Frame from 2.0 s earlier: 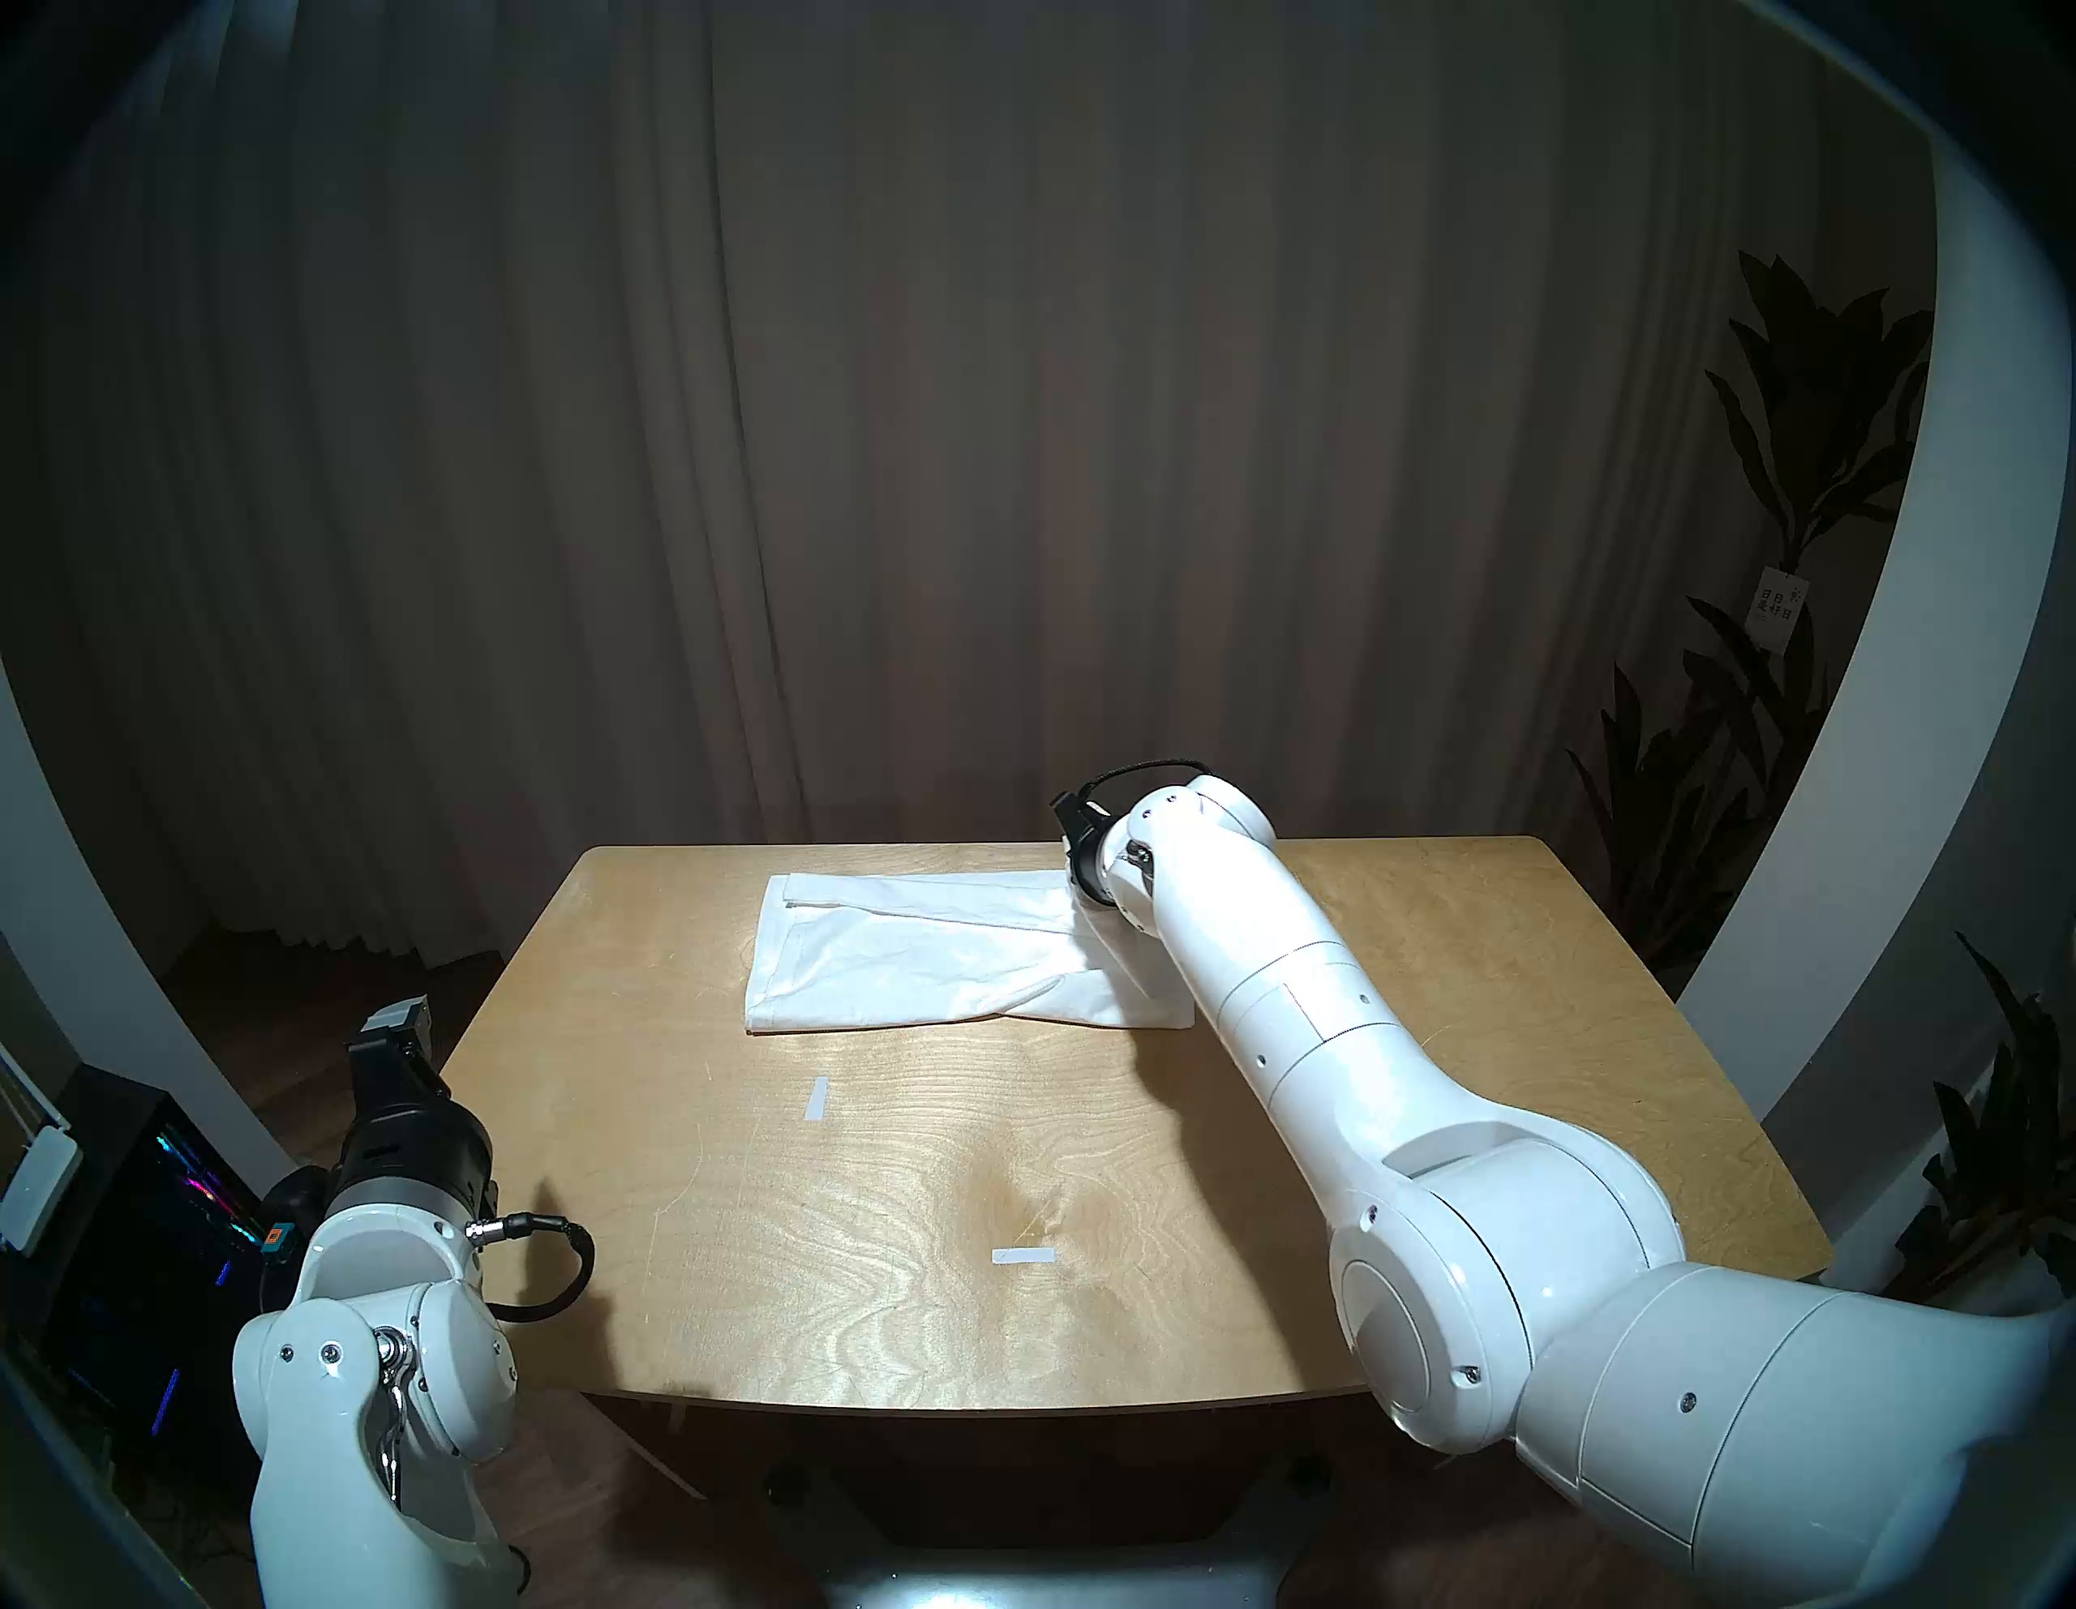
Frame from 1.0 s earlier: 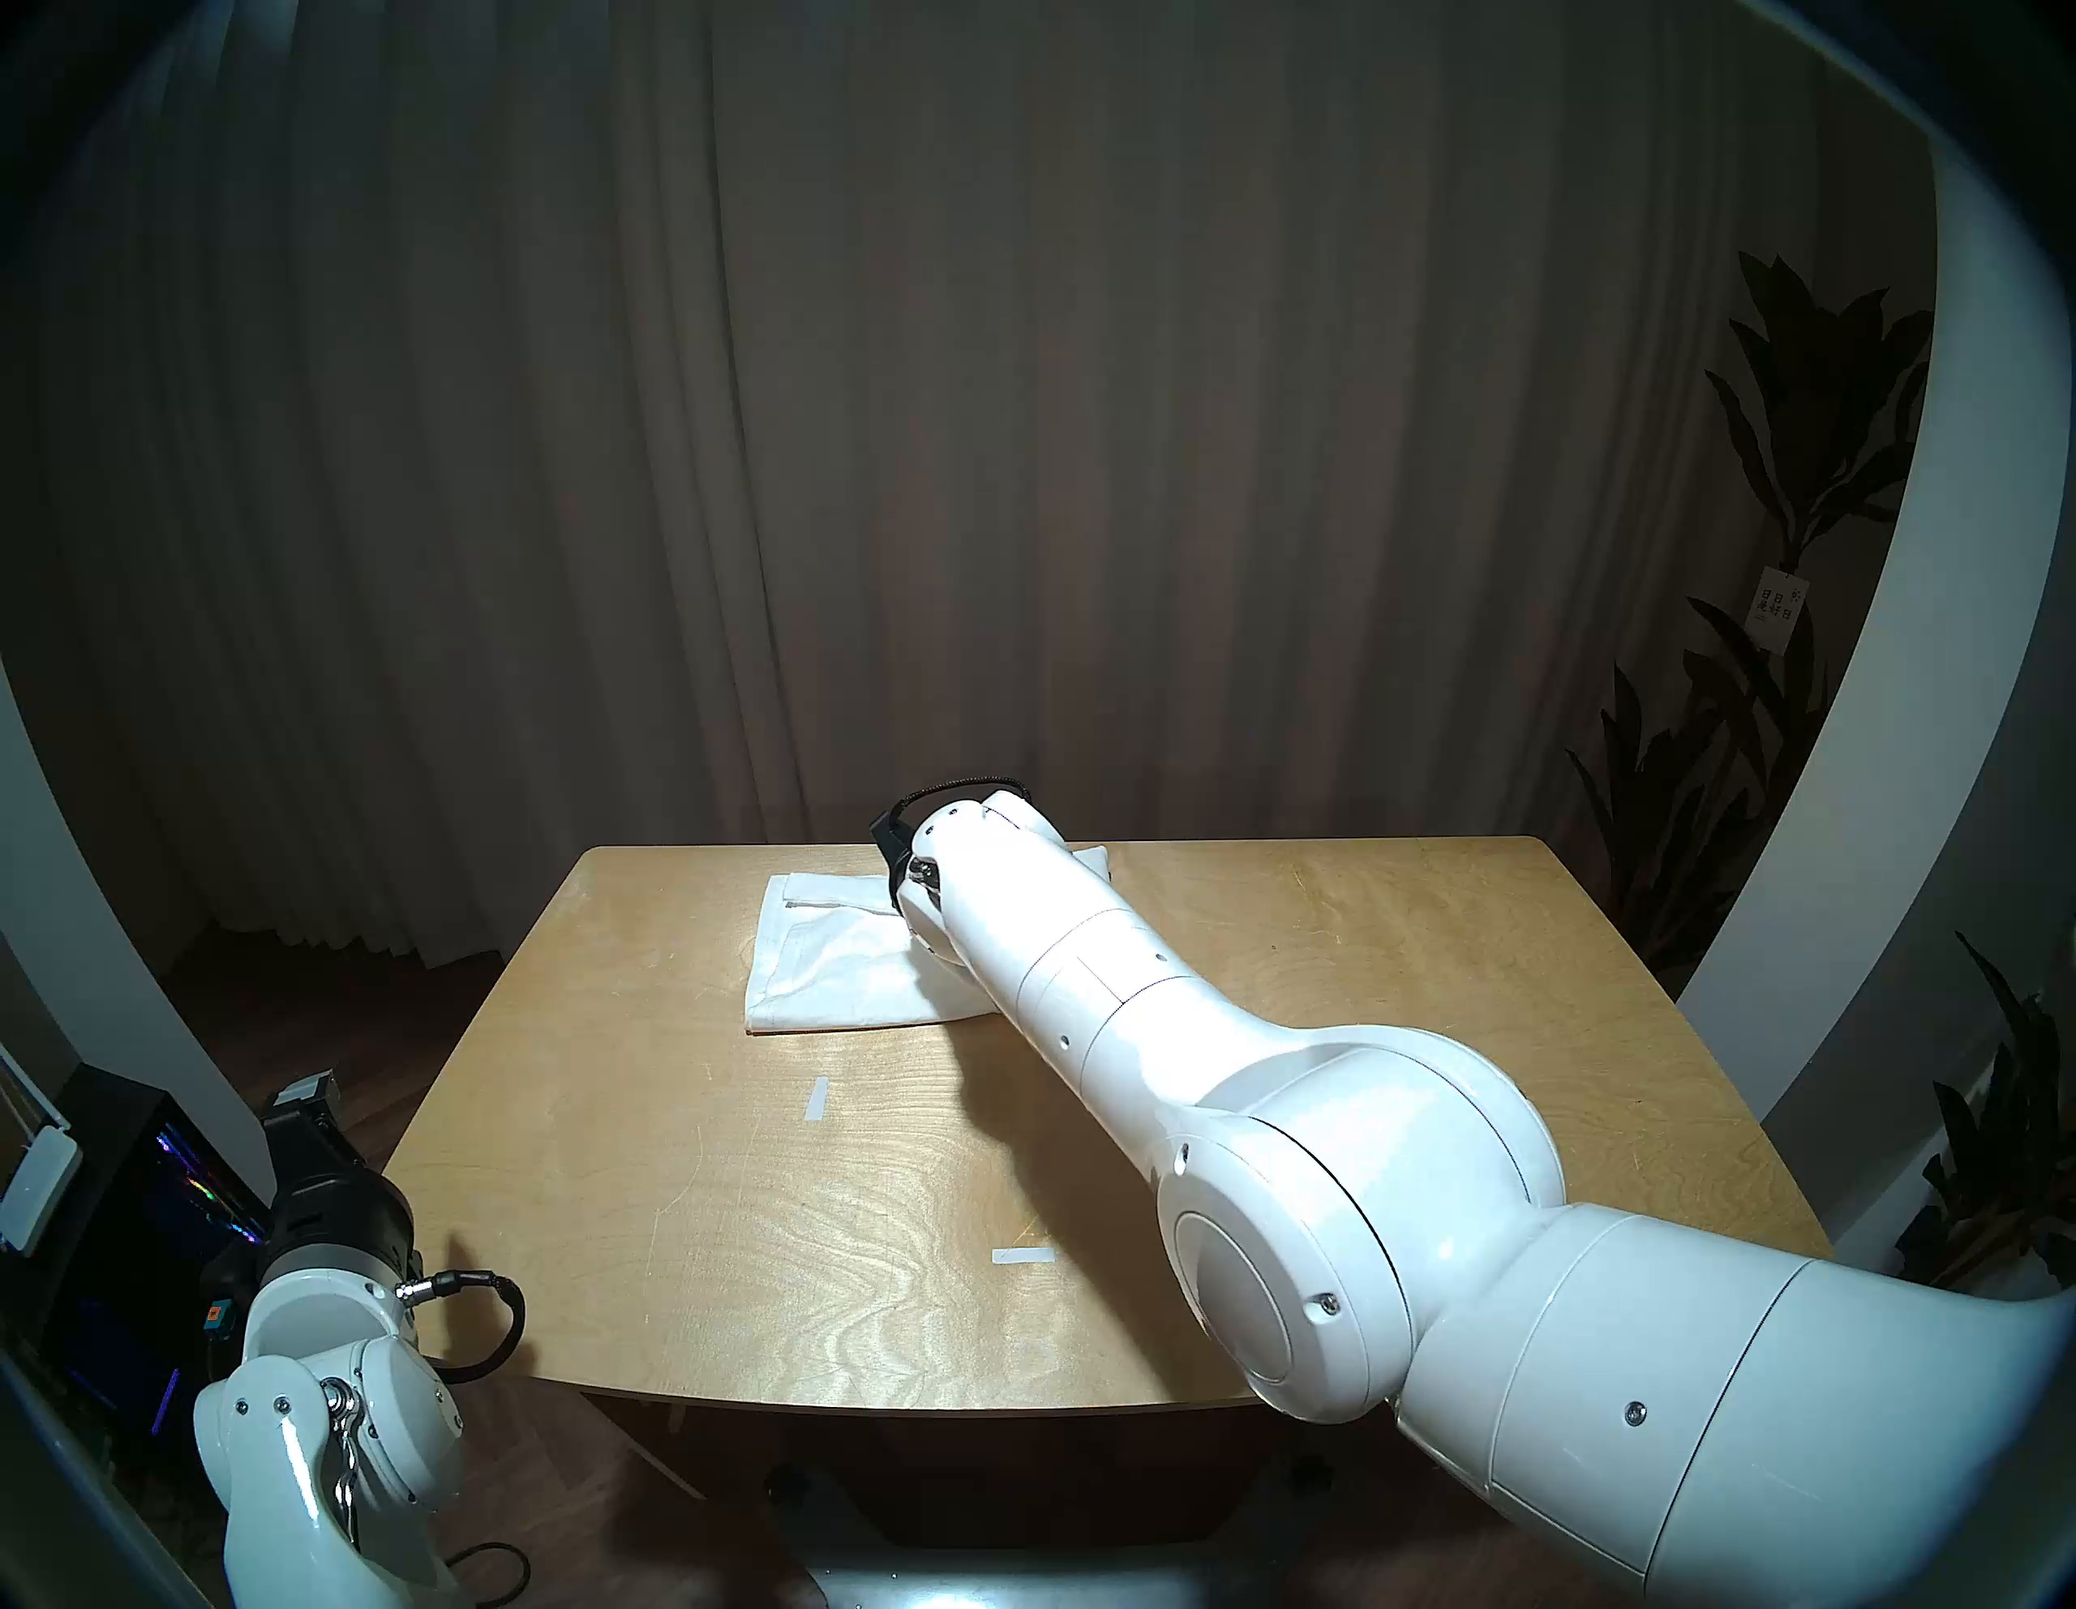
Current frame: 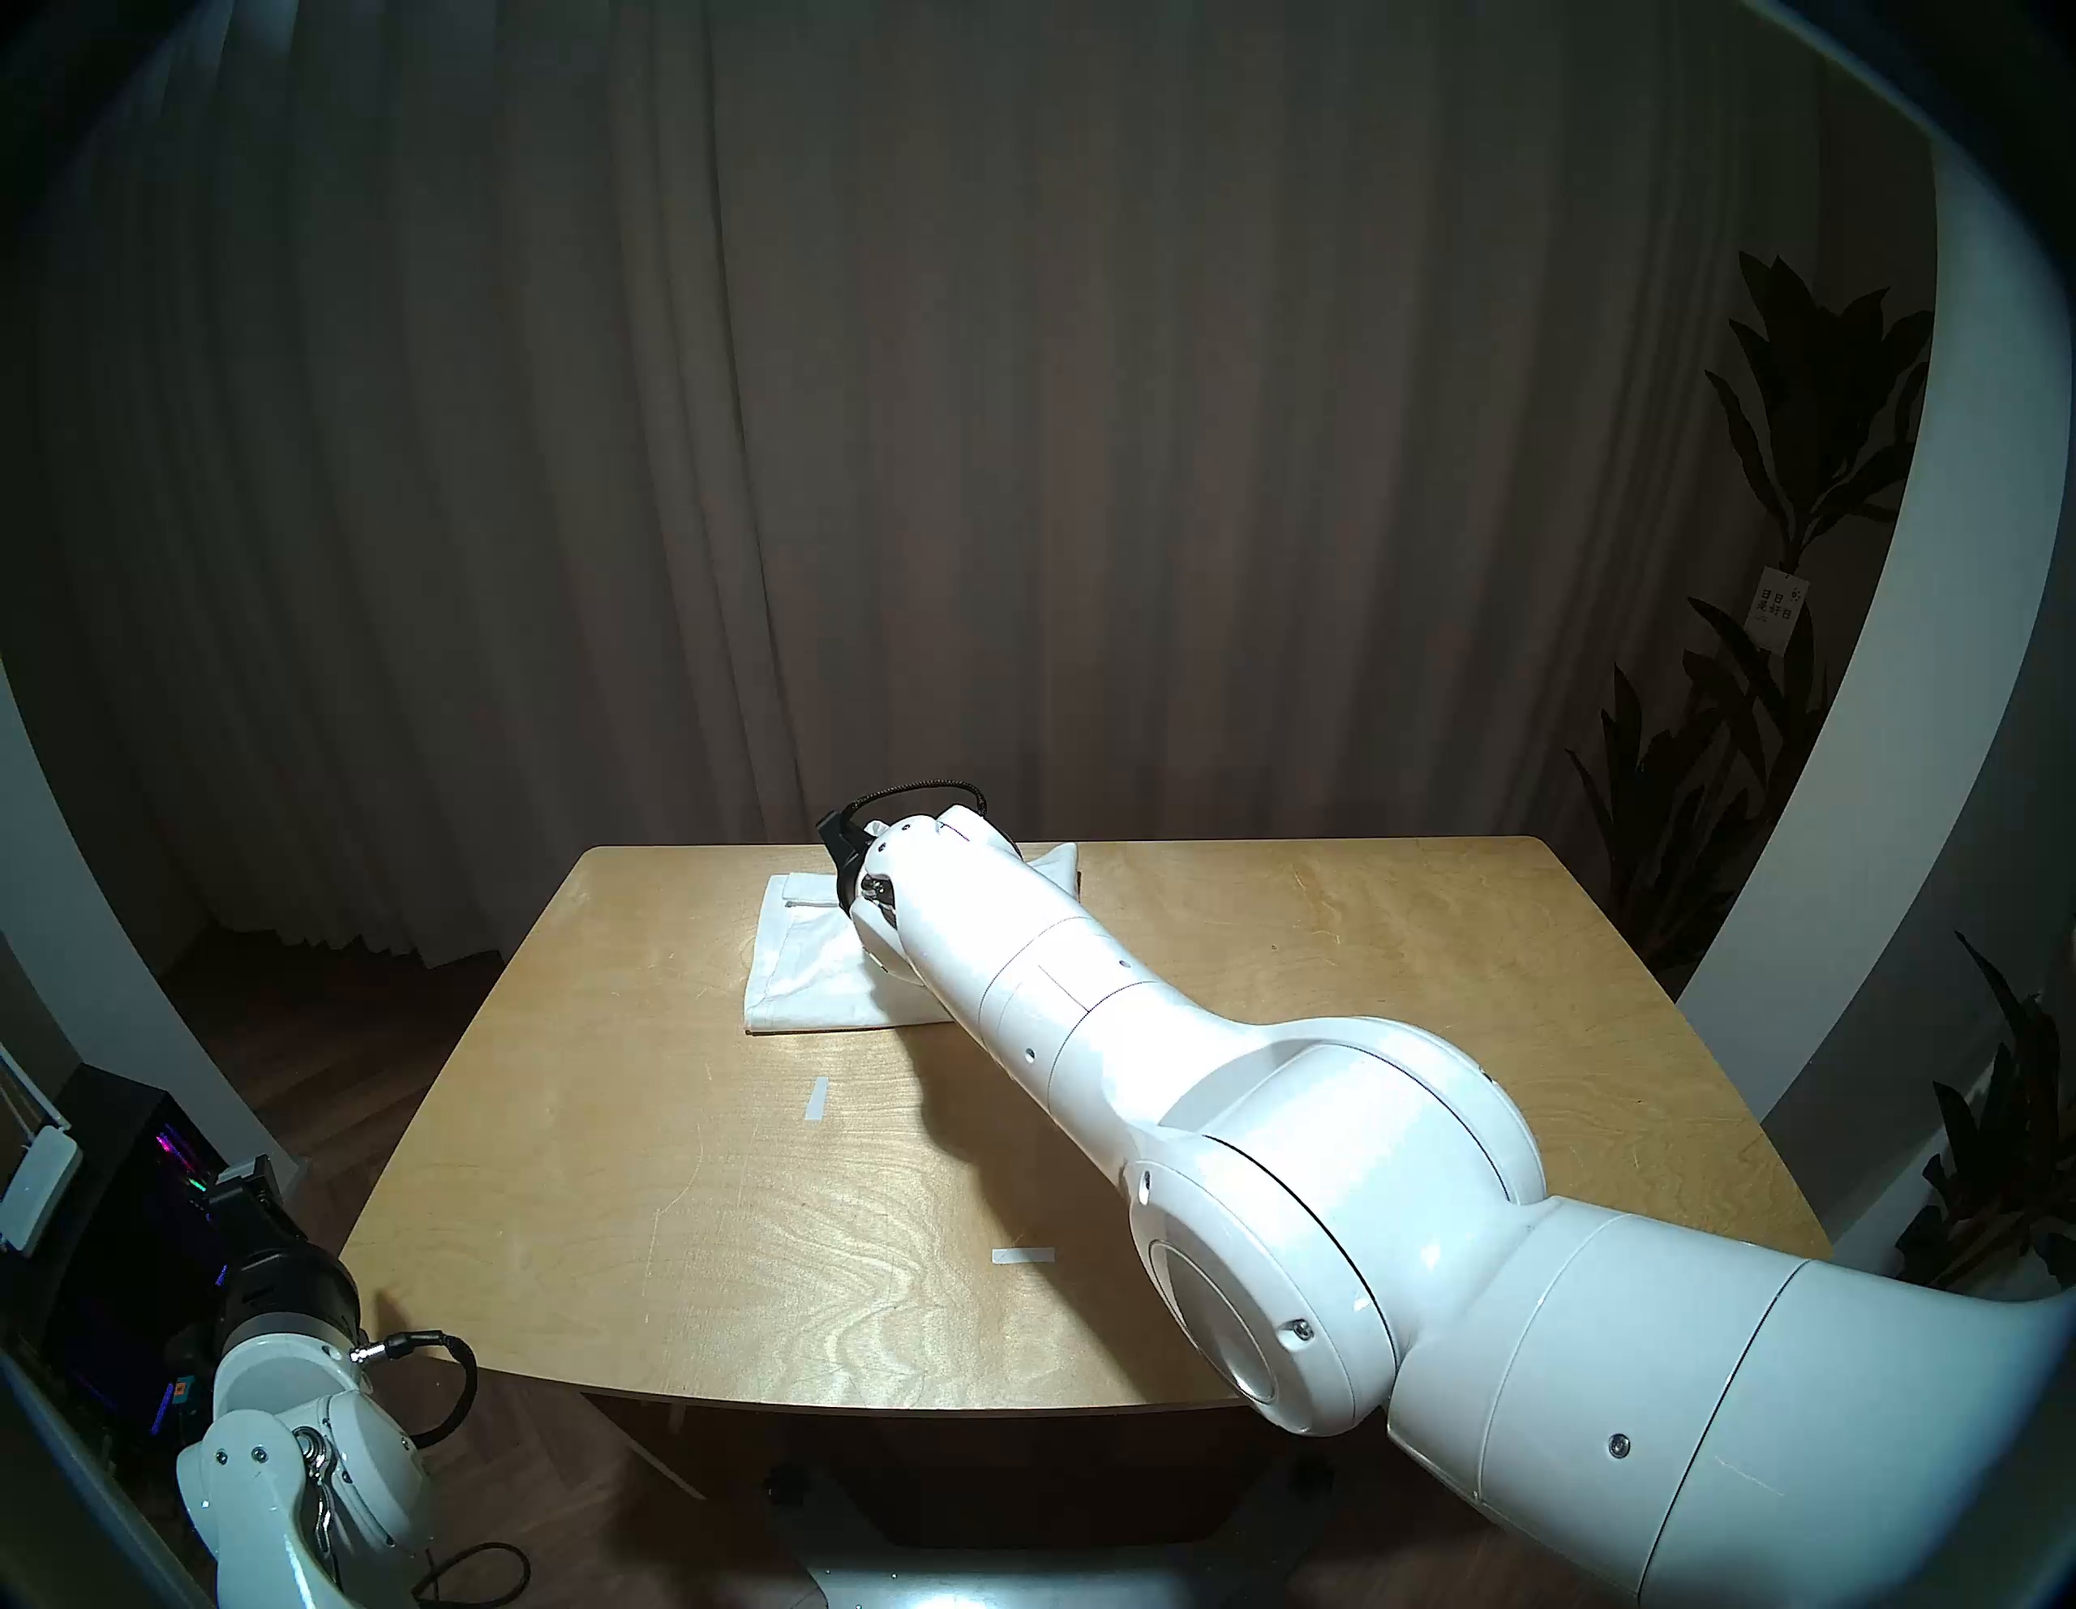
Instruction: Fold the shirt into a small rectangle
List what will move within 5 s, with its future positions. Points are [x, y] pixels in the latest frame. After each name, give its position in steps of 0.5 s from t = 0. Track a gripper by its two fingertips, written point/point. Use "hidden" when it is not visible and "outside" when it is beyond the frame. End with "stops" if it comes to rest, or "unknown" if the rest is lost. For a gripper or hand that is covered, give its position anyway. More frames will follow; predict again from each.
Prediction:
robot's left gripper: [314, 1268]/[262, 1169] [302, 1297]/[248, 1199] [292, 1318]/[237, 1222] [291, 1314]/[236, 1217] [303, 1289]/[247, 1193] [321, 1262]/[267, 1164] [336, 1237]/[284, 1137] [418, 1087]/[390, 986] [547, 965]/[545, 867] [635, 932]/[657, 843] [681, 942]/[726, 866]
robot's right gripper: [855, 879]/[850, 874] [832, 887]/[827, 881] [824, 881]/[820, 875] [845, 904]/[793, 839] [823, 920]/[780, 847] [786, 1007]/[752, 929] [730, 1027]/[691, 946] [811, 885]/[768, 811] [1031, 819]/[990, 754] [1159, 797]/[1116, 736] [1213, 801]/[1166, 745]

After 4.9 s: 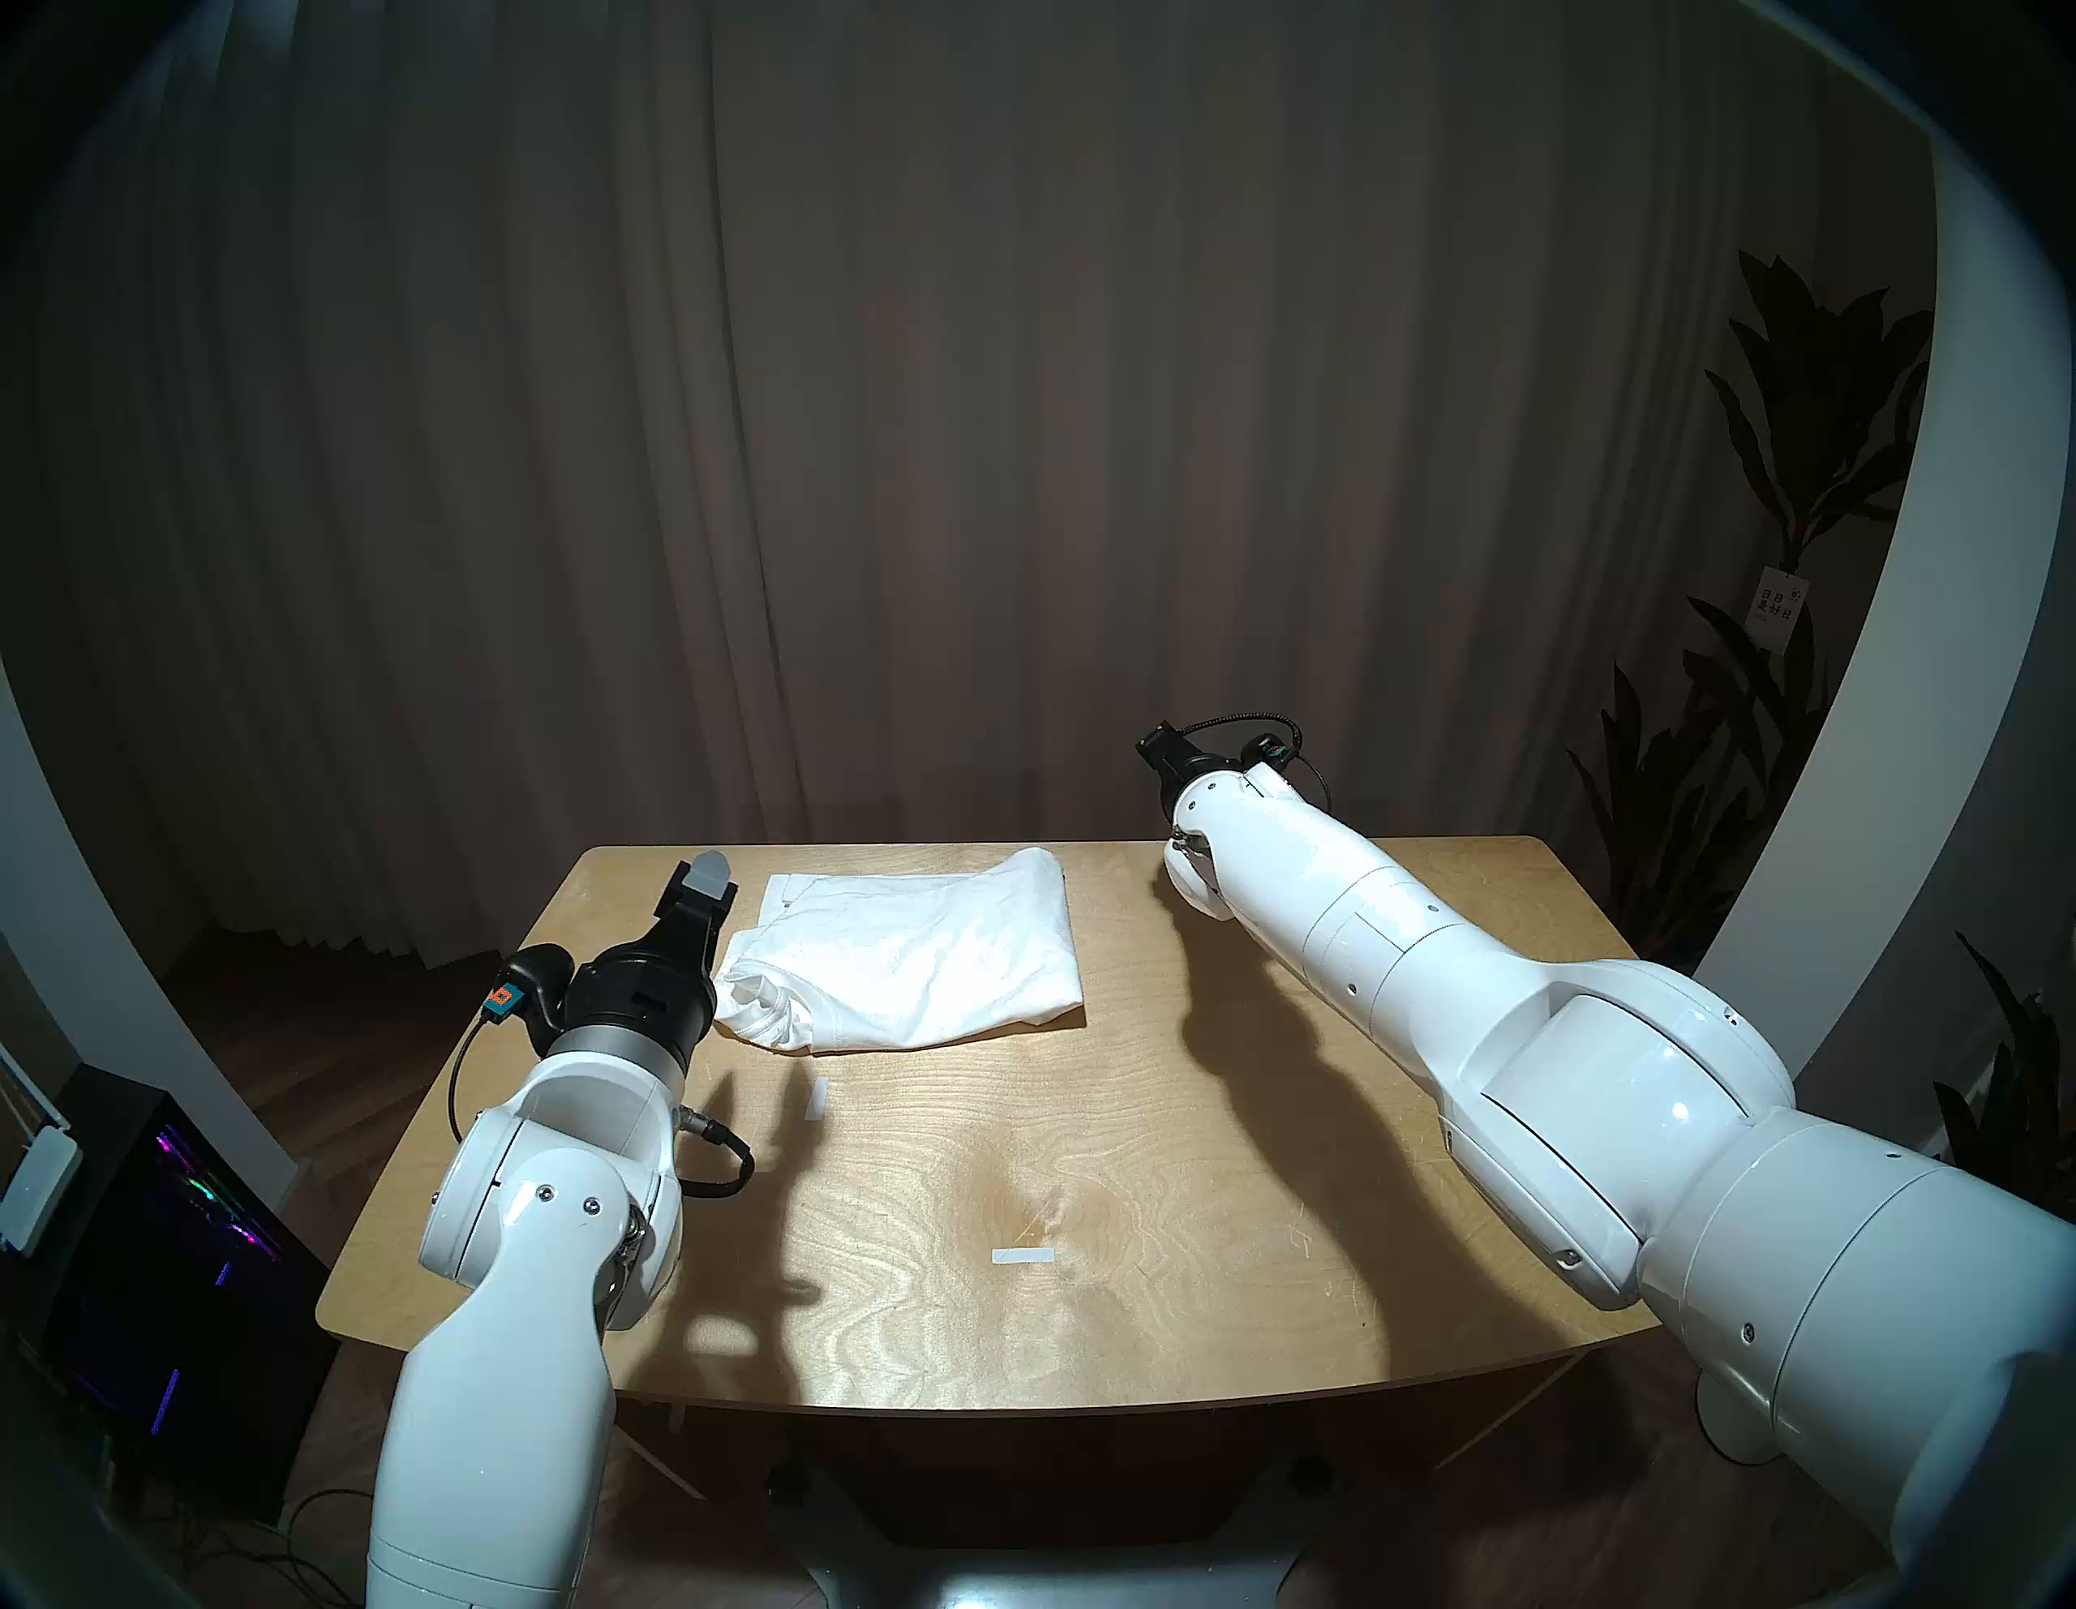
robot's left gripper: [676, 940]/[717, 862] [684, 941]/[742, 875] [680, 915]/[748, 859] [688, 885]/[765, 839] [695, 875]/[778, 839] [700, 864]/[787, 838] [715, 844]/[805, 828] [749, 825]/[841, 821] [771, 820]/[863, 824] [774, 820]/[865, 831] [758, 805]/[849, 819]
robot's right gripper: [1206, 799]/[1159, 742] [1233, 816]/[1183, 764] [1256, 827]/[1202, 779] [1267, 824]/[1208, 782] [1269, 823]/[1208, 786] [1270, 824]/[1206, 793] [1277, 820]/[1212, 793] [1277, 805]/[1211, 781] [1274, 796]/[1207, 776] [1279, 785]/[1212, 769] [1291, 797]/[1223, 786]

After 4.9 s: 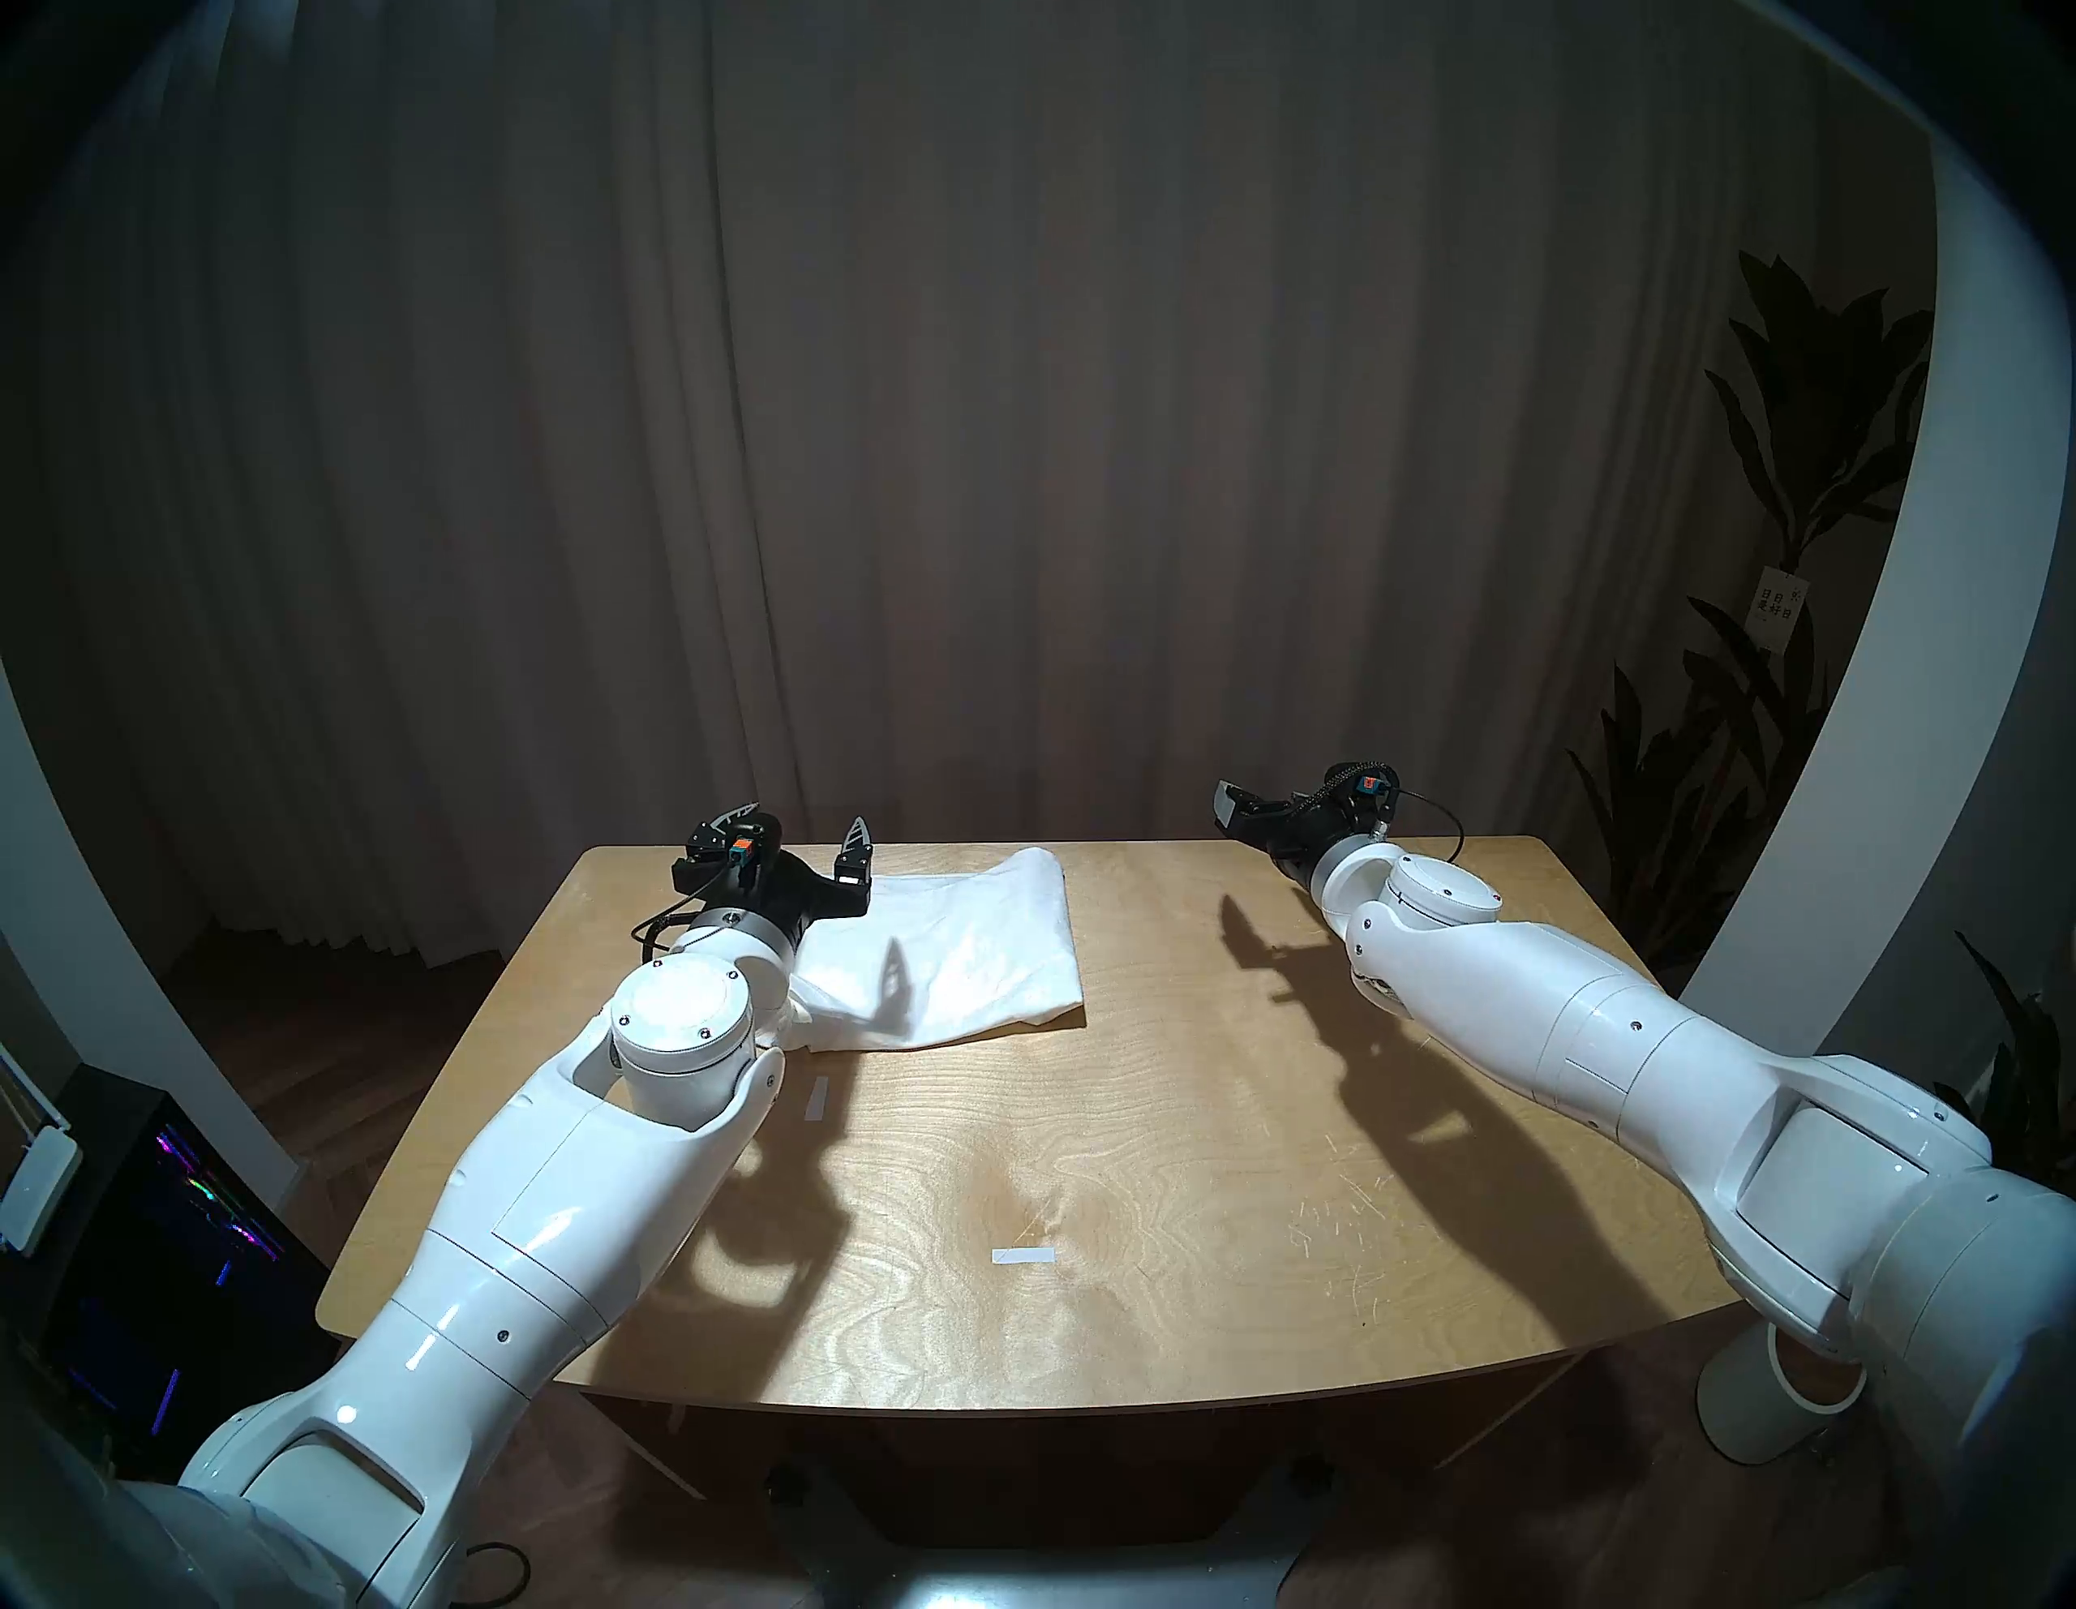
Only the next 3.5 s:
robot's left gripper: [762, 808]/[853, 822] [740, 805]/[830, 821] [733, 816]/[821, 834] [731, 821]/[818, 842] [736, 826]/[822, 848] [743, 830]/[827, 854] [755, 842]/[837, 865] [763, 849]/[846, 870]
robot's right gripper: [1289, 793]/[1222, 781] [1296, 809]/[1228, 804] [1313, 769]/[1244, 770] [1359, 781]/[1286, 785] [1413, 778]/[1335, 782] [1454, 780]/[1371, 778] [1545, 752]/[1453, 741] [1503, 759]/[1414, 767]

